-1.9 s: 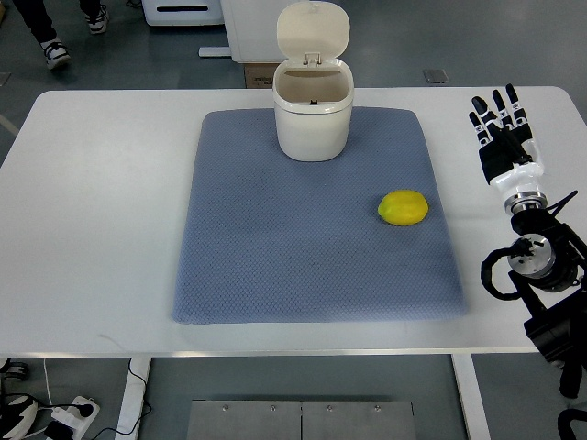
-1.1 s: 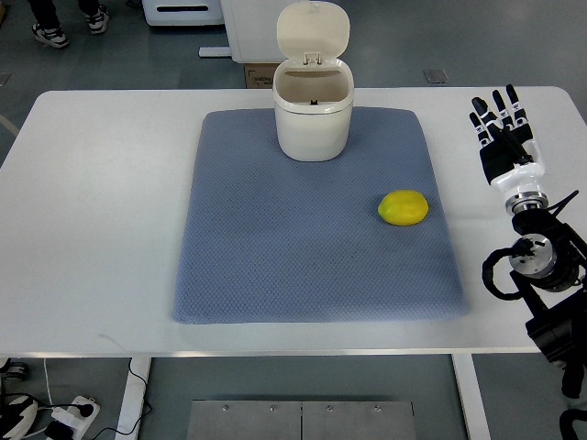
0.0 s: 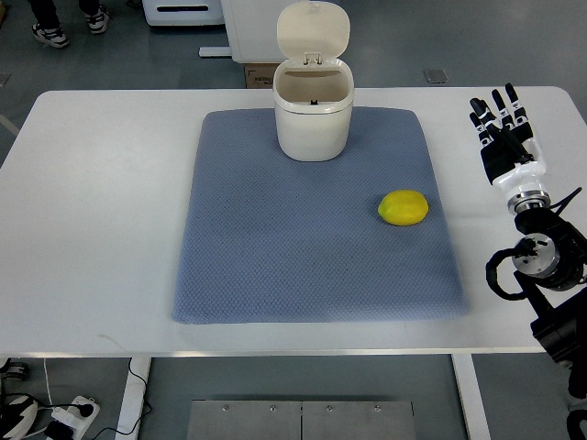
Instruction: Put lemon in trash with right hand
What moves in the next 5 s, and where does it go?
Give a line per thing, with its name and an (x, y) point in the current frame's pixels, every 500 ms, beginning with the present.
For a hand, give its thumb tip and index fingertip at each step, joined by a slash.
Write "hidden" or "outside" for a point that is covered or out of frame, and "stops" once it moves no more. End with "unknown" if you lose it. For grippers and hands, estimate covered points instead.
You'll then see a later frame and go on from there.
yellow lemon: (404, 208) (404, 208) (404, 208) (404, 208) (404, 208) (404, 208) (404, 208) (404, 208) (412, 188) (419, 141) (402, 80)
black and white robot hand: (474, 101)/(508, 84) (449, 117)/(487, 81) (411, 161)/(435, 99) (396, 209)/(406, 139) (397, 221)/(401, 156) (399, 226)/(400, 166) (397, 225)/(394, 176) (395, 223)/(391, 185) (403, 202)/(399, 168) (408, 154)/(406, 120) (388, 95)/(388, 60)

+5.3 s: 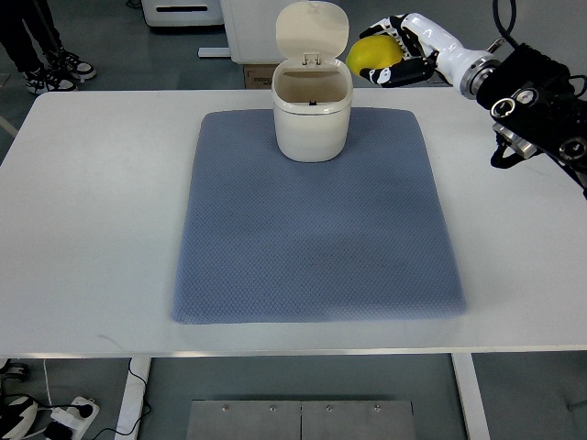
yellow lemon: (375, 56) (347, 58) (330, 64) (332, 72) (328, 88) hidden hidden hidden hidden hidden hidden
black and white robot hand: (360, 72)/(360, 36) (333, 75)/(331, 38) (317, 81)/(315, 45) (319, 89)/(316, 54) (323, 98)/(322, 40) (337, 109)/(339, 32) (378, 96)/(398, 30) (425, 77)/(466, 29) (441, 95)/(486, 61) (444, 110)/(485, 84) (442, 120)/(472, 99)

